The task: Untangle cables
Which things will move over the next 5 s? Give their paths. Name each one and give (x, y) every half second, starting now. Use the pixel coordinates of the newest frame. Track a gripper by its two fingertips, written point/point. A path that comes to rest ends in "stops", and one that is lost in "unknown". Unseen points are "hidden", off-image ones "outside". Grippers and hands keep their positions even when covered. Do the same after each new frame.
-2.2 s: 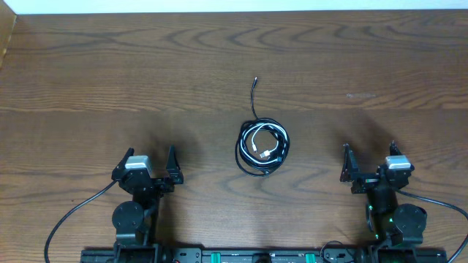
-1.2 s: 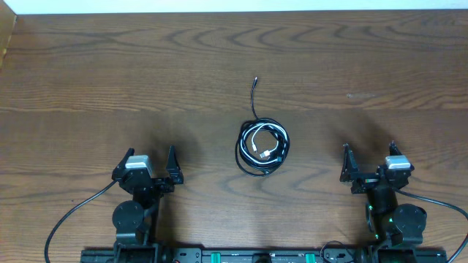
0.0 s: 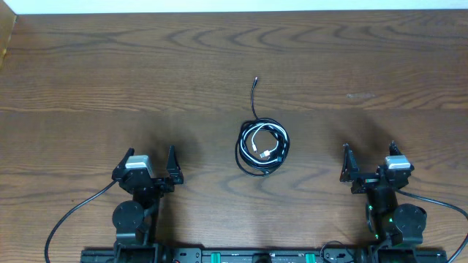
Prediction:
robot's left gripper: (134, 150)/(172, 149) (134, 150)/(172, 149) (134, 150)/(172, 149) (134, 150)/(172, 149) (134, 150)/(172, 149) (129, 152)/(168, 148) (133, 150)/(171, 148) (133, 136)/(173, 136) (153, 111)/(191, 116) (184, 104)/(216, 106) (205, 105)/(235, 106)
robot's right gripper: (348, 147)/(388, 145) (348, 147)/(388, 145) (348, 147)/(388, 145) (348, 147)/(388, 145) (348, 147)/(388, 145) (347, 147)/(387, 145) (331, 150)/(368, 141) (334, 142)/(372, 133) (328, 137)/(364, 125) (325, 119)/(358, 111) (315, 112)/(344, 104)

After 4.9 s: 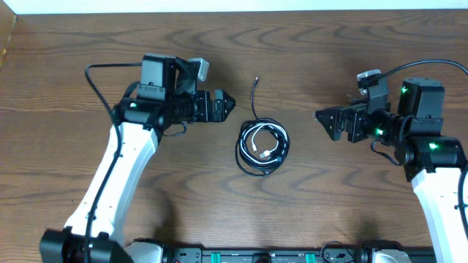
black cable: (263, 143) (263, 143) (263, 143) (263, 143) (263, 143) (263, 143) (263, 143) (263, 143) (258, 136) (253, 125) (258, 117)
white cable: (264, 144) (264, 144) (264, 144) (264, 144) (264, 144) (264, 144) (264, 144) (264, 143) (260, 135) (256, 126) (262, 119)
robot's left gripper: (204, 103)/(234, 104) (199, 115)/(229, 115) (205, 126)/(232, 127) (217, 134)/(242, 135) (233, 139)/(250, 139) (232, 137)/(246, 137) (235, 136)/(246, 136) (242, 136)/(244, 136) (248, 118)/(250, 118) (249, 114)/(250, 114) (260, 100)/(261, 100)
robot's right gripper: (317, 113)/(346, 105) (313, 112)/(340, 105) (310, 112)/(336, 105) (307, 113)/(333, 106) (308, 112)/(335, 106) (309, 111)/(336, 106) (309, 111)/(336, 106) (309, 111)/(336, 106) (309, 111)/(335, 106) (297, 110)/(321, 105) (293, 108)/(313, 107)

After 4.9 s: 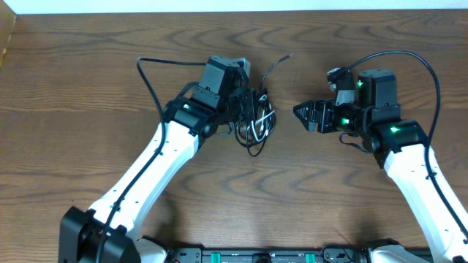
black cable: (255, 118) (268, 113) (264, 113) (263, 113) (263, 113) (263, 113) (263, 113) (262, 113) (264, 114) stops
white cable: (259, 121) (274, 114) (271, 115) (271, 115) (271, 115) (271, 115) (271, 115) (269, 115) (275, 115) (281, 114) (283, 116)
robot's left gripper: (258, 102)/(259, 102) (268, 96)/(269, 95) stops
robot's right gripper: (294, 109)/(316, 108) (289, 108)/(303, 109) (278, 115)/(288, 118) (276, 116)/(283, 118) (277, 115)/(283, 117) (279, 114)/(283, 116) (280, 114)/(283, 116) (274, 117)/(277, 118) (276, 116)/(276, 116) (305, 108)/(305, 108) (329, 114)/(329, 114)

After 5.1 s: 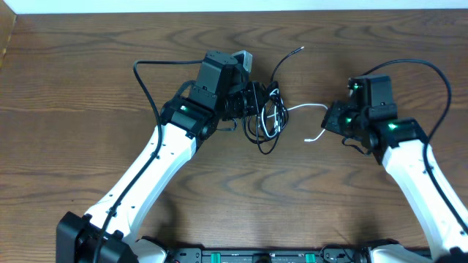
black cable: (266, 115) (276, 97) (282, 88) (280, 89) (277, 95) (274, 108) (276, 122) (276, 116) (271, 105) stops
white cable: (284, 116) (291, 109) (292, 102) (290, 103) (288, 107) (287, 116) (289, 120) (286, 110) (277, 103) stops
robot's left gripper: (267, 96)/(268, 96) (279, 78)/(280, 78) (287, 61)/(288, 61) (283, 62)/(284, 62) (283, 63)/(284, 63) (268, 88)/(271, 87) (239, 102)/(257, 97) (237, 102)/(256, 97) (235, 101)/(258, 98) (251, 87)/(275, 89) (262, 97)/(275, 98)
robot's right gripper: (328, 116)/(328, 116) (321, 124)/(321, 124) (298, 122)/(322, 128) (307, 106)/(327, 109) (297, 93)/(311, 94) (306, 99)/(306, 99) (314, 90)/(314, 90) (323, 50)/(323, 50) (320, 55)/(327, 56) (327, 59)/(351, 64) (333, 65)/(359, 69)

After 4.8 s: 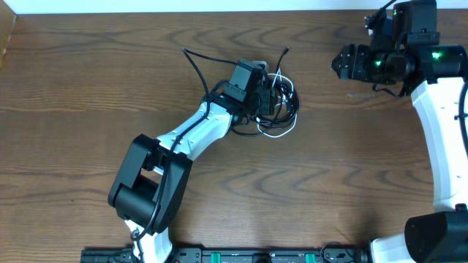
black cable: (271, 105) (271, 105) (259, 114) (244, 126) (243, 126) (242, 126) (242, 126) (242, 126) (242, 126) (241, 125) (241, 120)
white cable: (277, 103) (277, 103) (268, 105) (255, 106) (246, 103) (238, 99) (236, 117) (236, 129) (237, 131) (240, 117) (249, 98)
robot's left gripper: (260, 97)/(276, 99) (267, 98)/(268, 98) (259, 73)/(260, 73) (256, 62)/(257, 62) (247, 51)/(248, 51) (216, 31)/(217, 31) (213, 48)/(214, 48) (197, 97)/(198, 97) (203, 96)/(205, 96) stops
robot's right gripper: (333, 64)/(360, 68) (331, 68)/(357, 72) (324, 68)/(350, 70) (306, 70)/(330, 71) (277, 79)/(295, 79) (263, 83)/(280, 80) (254, 85)/(268, 80) (252, 103)/(263, 98) (253, 107)/(256, 106) (250, 84)/(250, 84) (270, 62)/(270, 62)

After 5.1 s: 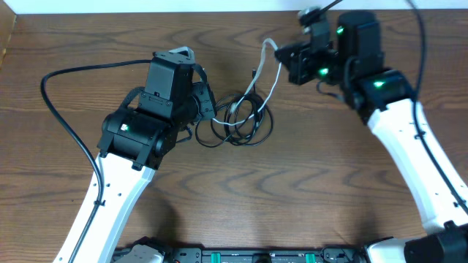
black cable: (241, 119) (257, 123) stops
white cable: (252, 94) (258, 103) (256, 104) (256, 104) (257, 103) (261, 96) (265, 88) (271, 96) stops
robot's left gripper: (204, 93)/(205, 93) (197, 96)/(212, 92) (195, 97)/(214, 93) (196, 95)/(217, 91) stops
robot's right gripper: (276, 54)/(276, 54) (290, 26)/(290, 26) (300, 50)/(306, 49) (275, 83)/(289, 79) (270, 101)/(278, 97) (272, 98)/(272, 98) (284, 63)/(284, 63) (300, 35)/(300, 35) (306, 42)/(317, 38) (290, 80)/(309, 82) (280, 104)/(293, 105)

